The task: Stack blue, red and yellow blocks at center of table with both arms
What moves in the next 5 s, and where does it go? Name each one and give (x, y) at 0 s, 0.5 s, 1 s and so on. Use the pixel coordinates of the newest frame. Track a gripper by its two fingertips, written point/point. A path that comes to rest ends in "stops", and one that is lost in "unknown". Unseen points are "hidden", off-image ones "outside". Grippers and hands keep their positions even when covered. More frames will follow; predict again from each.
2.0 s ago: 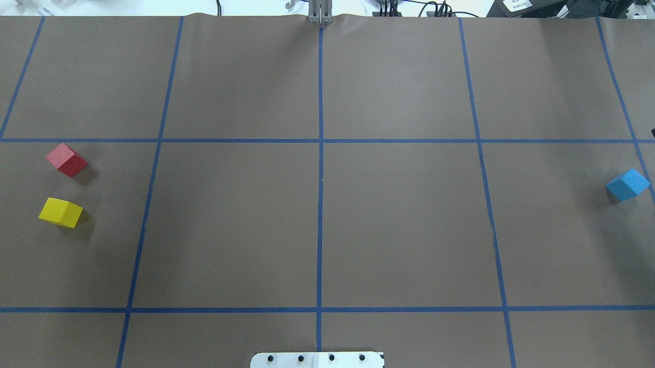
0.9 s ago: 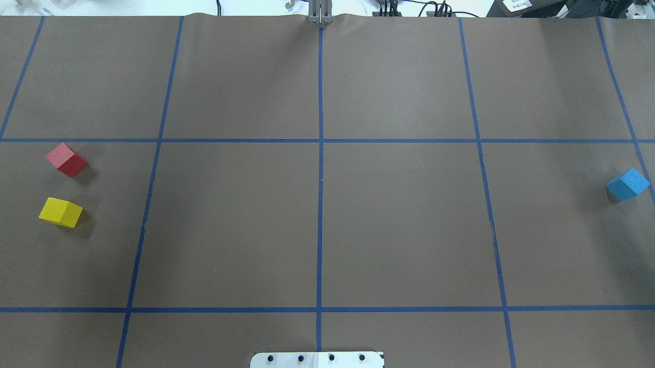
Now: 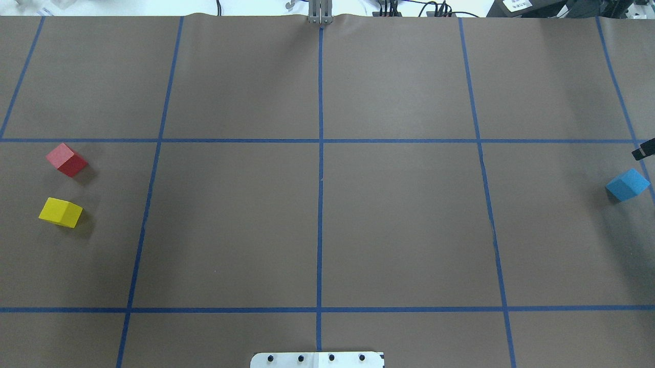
blue block: (627, 185) (627, 185) (627, 185) (627, 184) (622, 178) (582, 158) (489, 151) (379, 156) (334, 158) (330, 161) (326, 164)
robot's right gripper: (637, 156)/outside (636, 181)/outside (626, 191)/(649, 173) (622, 193)/(642, 177) (623, 187)/(636, 177) (579, 157)/(595, 151) (453, 152)/(472, 152) (351, 158)/(373, 161) (319, 155)/(340, 158) (315, 159)/(336, 162) (315, 164)/(335, 166)

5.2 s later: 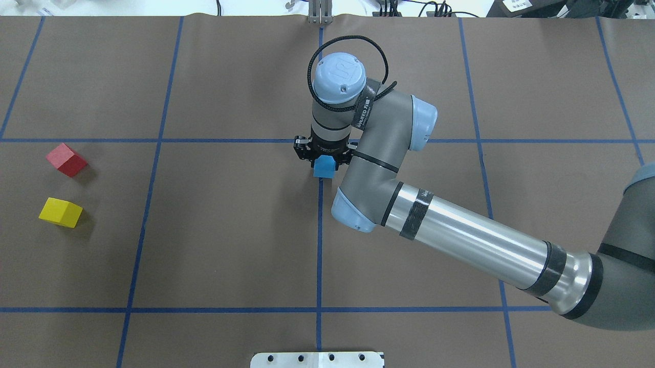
red block: (68, 159) (68, 159) (68, 159) (68, 159) (68, 159) (68, 159) (69, 160) (70, 160) (108, 142) (173, 131) (253, 147)
robot's left gripper: outside outside outside outside/(20, 157) (32, 139)/(61, 155) (57, 147)/(82, 164) (58, 149)/(81, 168) (60, 154)/(77, 169) (81, 139)/(96, 148) (166, 130)/(186, 131) (246, 147)/(269, 145)
robot's right gripper: (315, 166)/(335, 168) (310, 167)/(340, 169) (310, 157)/(348, 160) (375, 152)/(413, 157) (403, 161)/(441, 164) (404, 162)/(442, 165) (404, 162)/(442, 165) (404, 161)/(442, 165) (416, 164)/(454, 167) (476, 159)/(514, 159) (529, 154)/(566, 152)

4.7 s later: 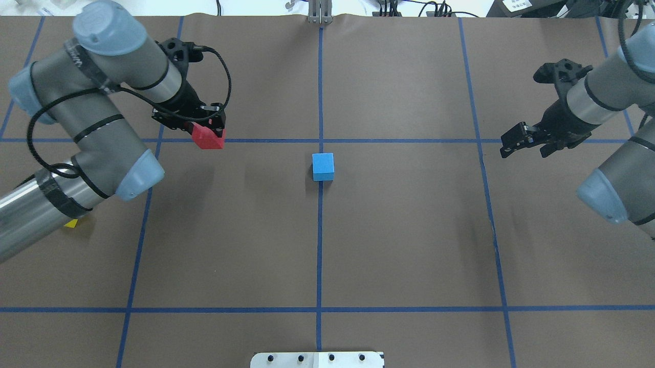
red block: (208, 135) (282, 155) (310, 159) (319, 159) stops
robot's left gripper: (200, 135)/(222, 135) (270, 155)/(293, 153) (305, 160)/(328, 157) (308, 159)/(331, 158) stops
robot's right gripper: (503, 155)/(541, 154) (537, 155)/(574, 153) (543, 157)/(580, 155) stops

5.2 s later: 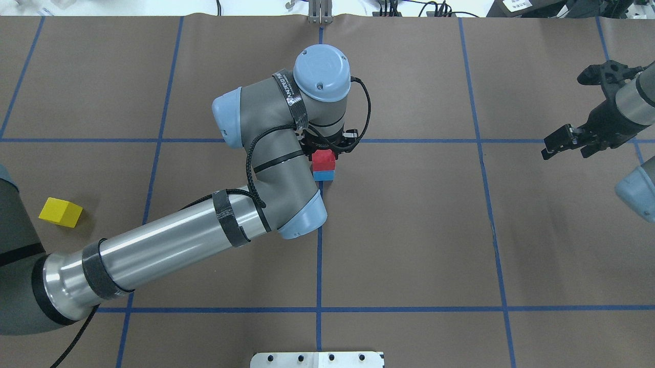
yellow block: (60, 213) (60, 213) (60, 213) (60, 213) (60, 213) (60, 213) (60, 213) (60, 213) (63, 214) (67, 216) (103, 198)
robot's left gripper: (313, 158)/(335, 157) (309, 158)/(338, 156) (302, 155)/(341, 153) (215, 158)/(256, 163) (84, 168)/(122, 182) (42, 175)/(76, 191) (45, 185)/(79, 198) (42, 195)/(76, 205) (42, 202)/(76, 210) (60, 212)/(79, 217) (100, 192)/(120, 196)

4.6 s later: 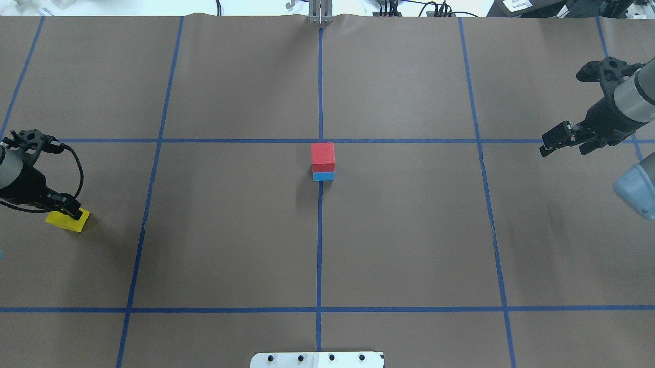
yellow block: (68, 217) (109, 195) (178, 177) (250, 159) (322, 142) stops
robot's left gripper: (62, 213)/(82, 217) (109, 186)/(130, 190) (227, 150)/(252, 151) (304, 129)/(330, 129) (312, 139)/(337, 140) stops

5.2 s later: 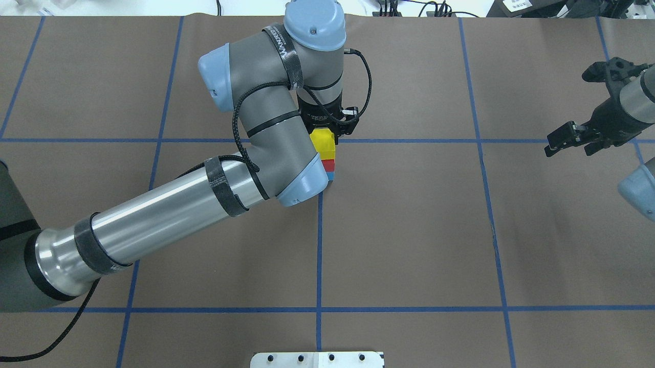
robot's left gripper: (311, 143)/(335, 142) (312, 145)/(336, 144) (312, 146)/(336, 145) (304, 144)/(345, 143) (284, 143)/(327, 142) (153, 128)/(196, 135) outside/(25, 124) outside outside stops
robot's right gripper: (548, 153)/(585, 152) (548, 154)/(586, 152) (548, 154)/(586, 152) (547, 154)/(585, 152) (550, 152)/(588, 151) (594, 144)/(633, 142) (650, 136)/outside outside stops

